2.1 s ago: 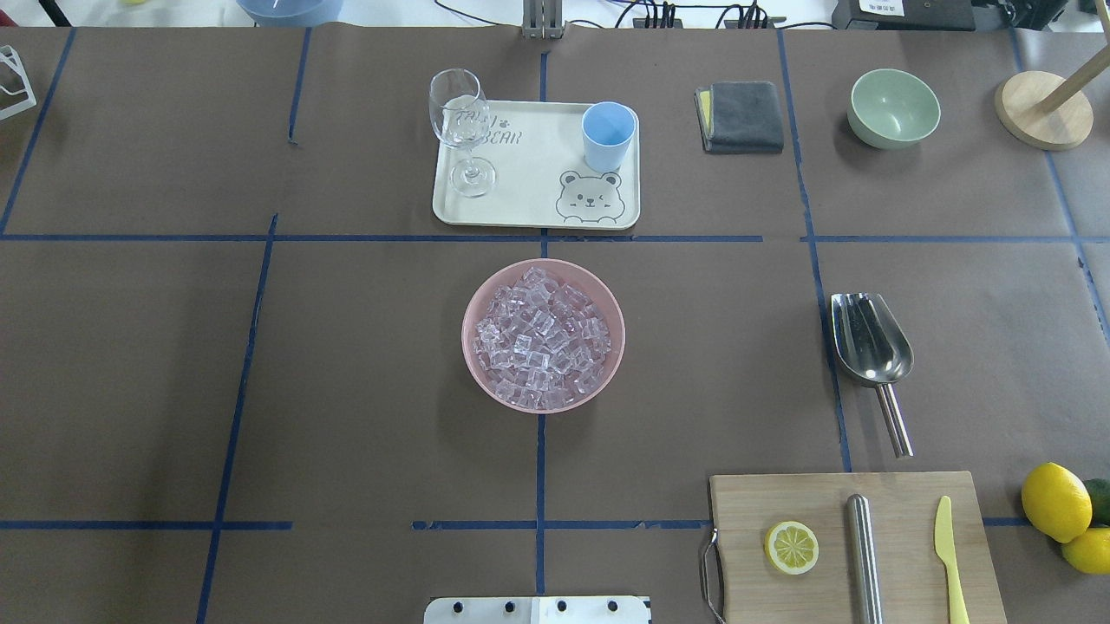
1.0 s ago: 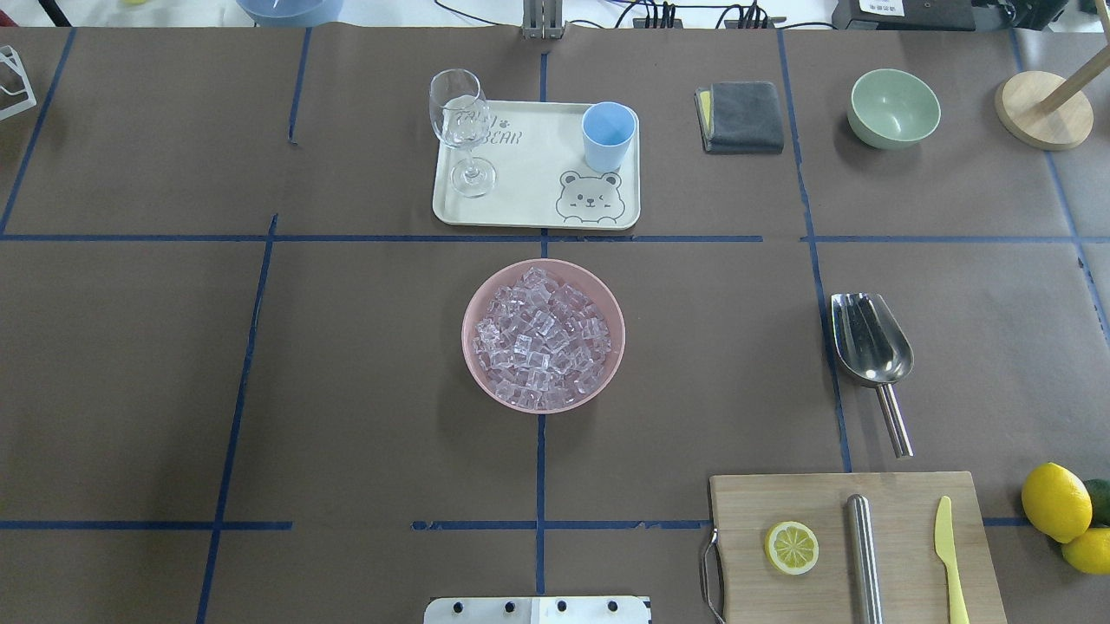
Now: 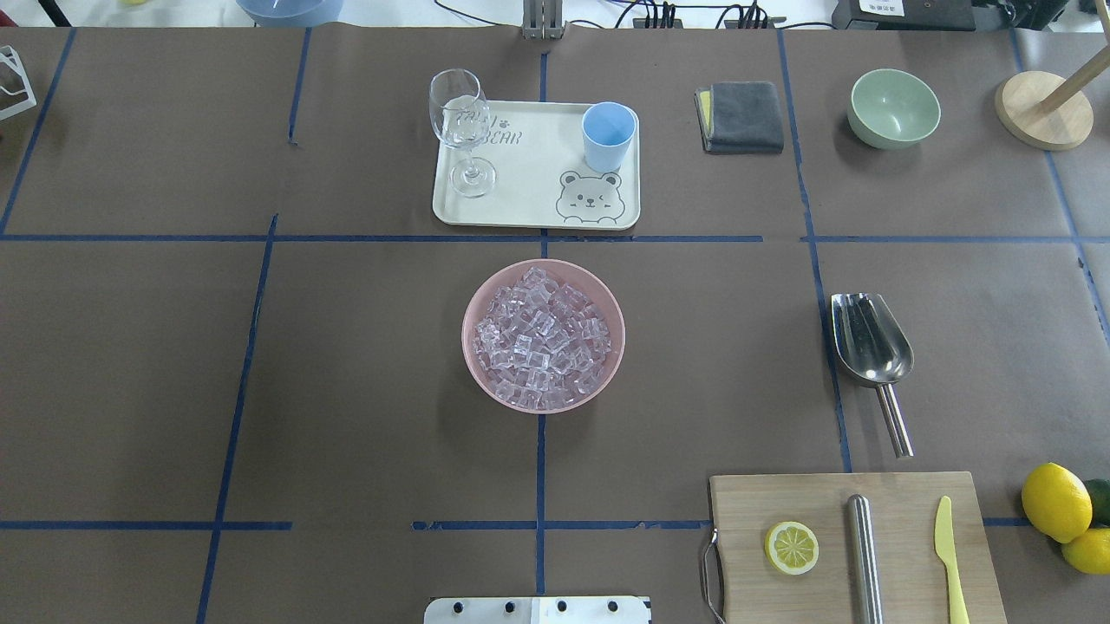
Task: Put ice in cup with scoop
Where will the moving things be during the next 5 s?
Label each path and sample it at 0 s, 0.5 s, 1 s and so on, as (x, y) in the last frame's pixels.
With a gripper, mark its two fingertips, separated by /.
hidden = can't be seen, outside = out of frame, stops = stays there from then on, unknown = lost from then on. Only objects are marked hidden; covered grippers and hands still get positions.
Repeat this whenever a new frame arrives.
metal ice scoop: (874, 361) (874, 361) (874, 361) (874, 361) (874, 361) (874, 361) (874, 361) (874, 361) (871, 359) (846, 343) (822, 327)
robot's left gripper: outside (133, 162)/(155, 215) (313, 228)/(325, 292) (400, 304)/(403, 367) (433, 313)/(430, 376) (440, 311)/(438, 373) stops
robot's right gripper: outside outside outside (1068, 275)/outside (976, 308)/(1046, 306) (880, 371)/(951, 374) (856, 416)/(922, 417) (864, 430)/(920, 431) (881, 441)/(902, 441) (881, 436)/(897, 436) (879, 420)/(894, 417)

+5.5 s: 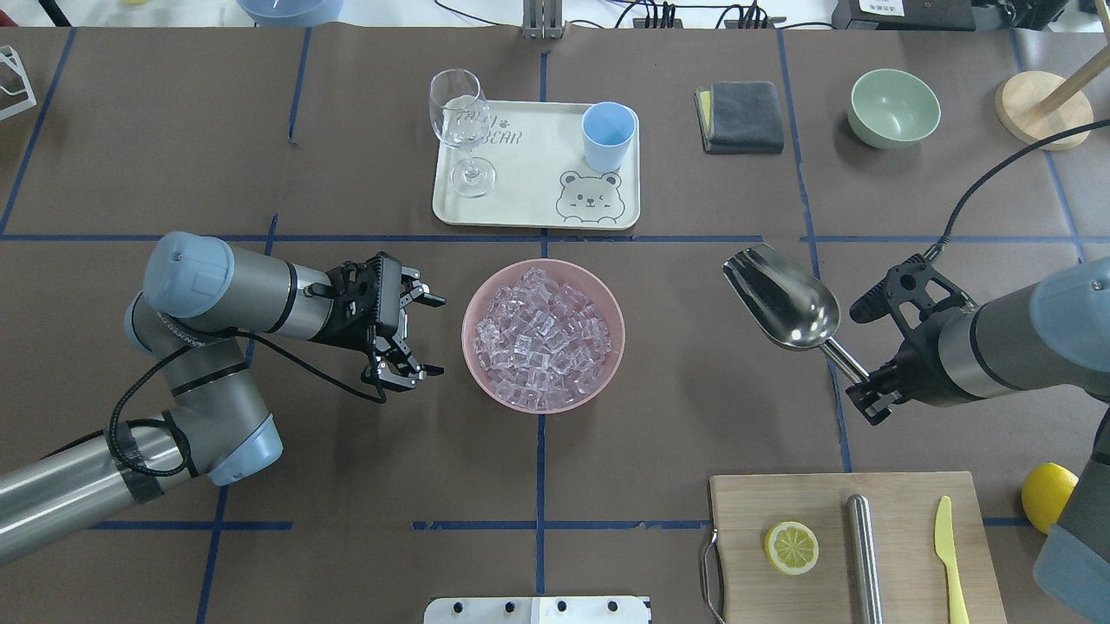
metal ice scoop: (798, 312) (719, 301) (677, 304) (654, 334) (640, 347) hidden hidden hidden hidden hidden (558, 356)
robot's left gripper: (443, 309)/(440, 372) (442, 308)/(439, 371) (443, 308)/(440, 371) (452, 306)/(452, 368) (460, 303)/(462, 365) stops
robot's right gripper: (852, 396)/(864, 385) (791, 380)/(803, 368) (763, 375)/(776, 359) (750, 379)/(760, 362) (734, 381)/(743, 363) (709, 395)/(717, 378) (712, 402)/(721, 383) (674, 409)/(683, 391) (647, 405)/(654, 388) (643, 403)/(650, 387) (652, 402)/(658, 386)

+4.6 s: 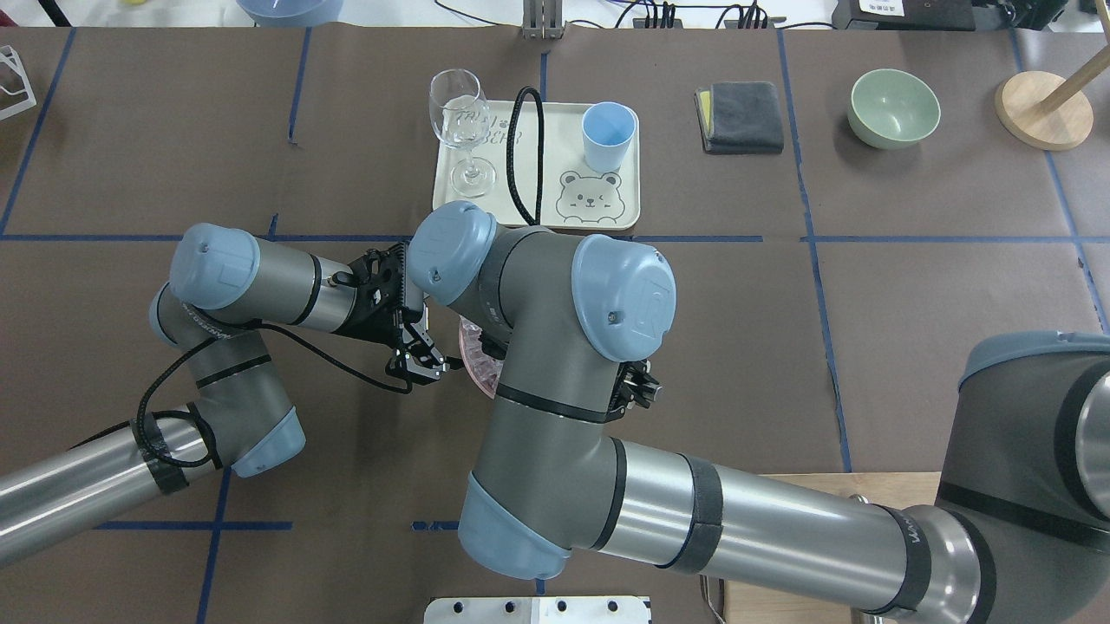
metal ice scoop: hidden (557, 354) (555, 348) (563, 325) (585, 283) (638, 209) (664, 175) (666, 148) (672, 144) (677, 132) hidden
clear ice cube: hidden hidden (487, 299) (479, 269) (464, 246) (458, 239) stops
robot's right gripper: (642, 401)/(649, 386) (660, 404)/(666, 388) (656, 397)/(663, 381) (661, 381)/(669, 366) (671, 359)/(682, 344) (696, 308)/(712, 298) (719, 256)/(735, 248) (722, 230)/(736, 221) (733, 216)/(747, 206) (737, 206)/(751, 196) (744, 195)/(757, 184)

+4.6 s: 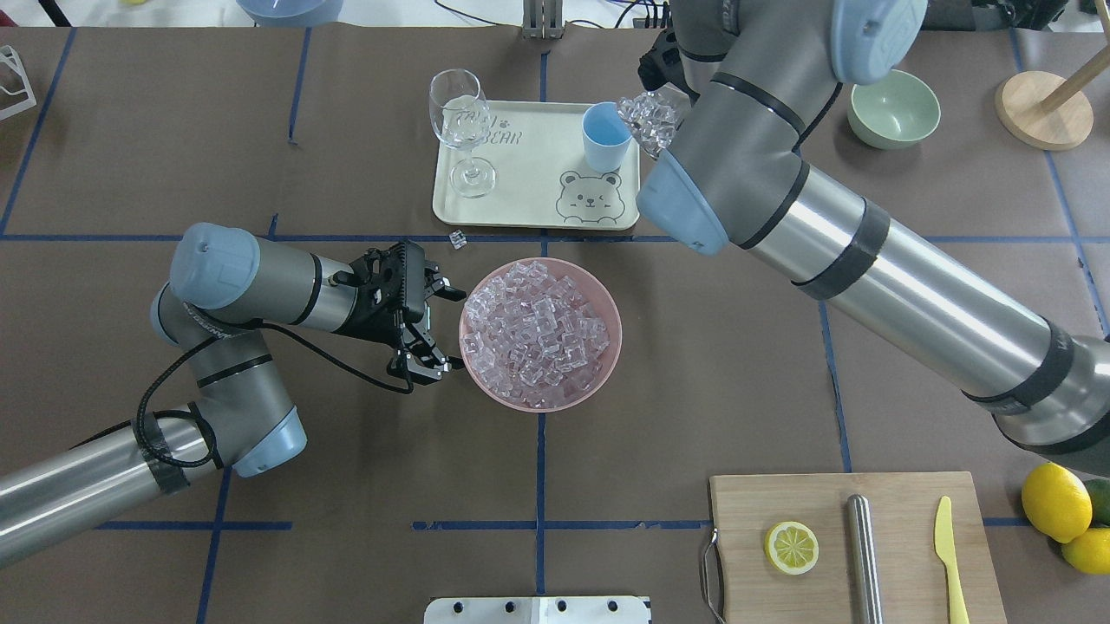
metal ice scoop: (678, 128) hidden hidden hidden hidden hidden (753, 132) (847, 168) (924, 227) (936, 289) (914, 326)
robot's right gripper: (738, 202)/(752, 191) (747, 193)/(760, 181) (752, 184)/(765, 172) (755, 179)/(767, 166) (765, 170)/(777, 156) (762, 162)/(775, 150) (778, 178)/(794, 170) (890, 263)/(909, 258) (939, 319)/(958, 317) (955, 383)/(971, 383) (910, 416)/(925, 416)

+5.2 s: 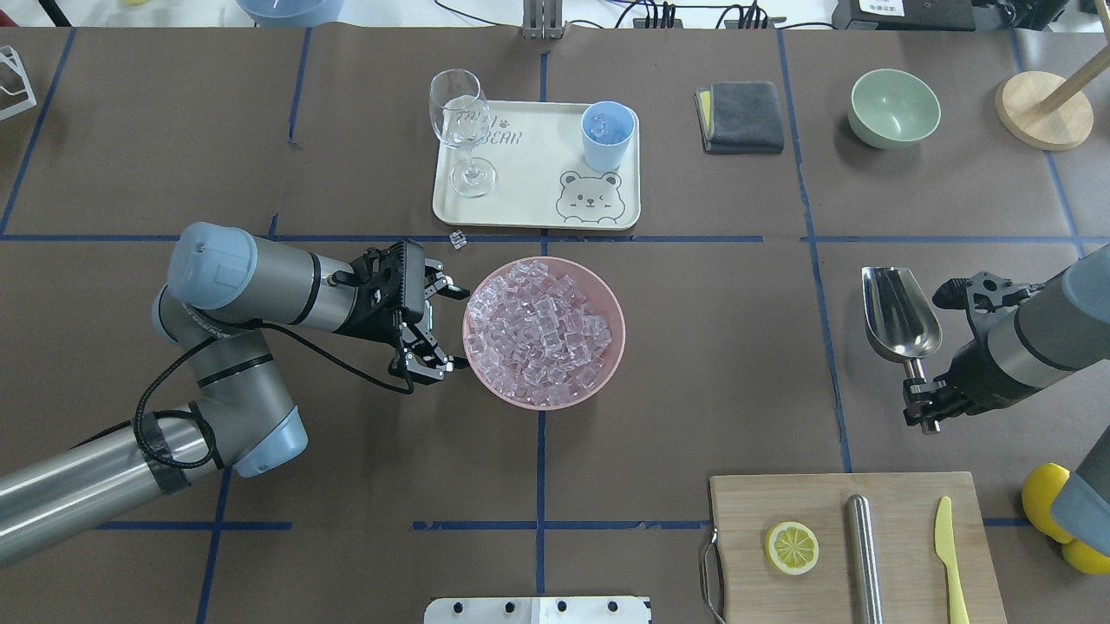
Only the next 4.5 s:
metal ice scoop: (902, 336) (883, 350) stops
robot's left gripper: (467, 301)/(467, 364) (466, 301)/(466, 364) (466, 301)/(466, 364) (461, 299)/(462, 361) (403, 249)/(410, 310) (251, 160)/(270, 217) (23, 96)/(65, 141) outside outside outside
robot's right gripper: (901, 426)/(916, 426) (886, 437)/(900, 436) (876, 412)/(930, 409) (926, 330)/(991, 322) (1073, 267)/outside outside outside outside outside outside

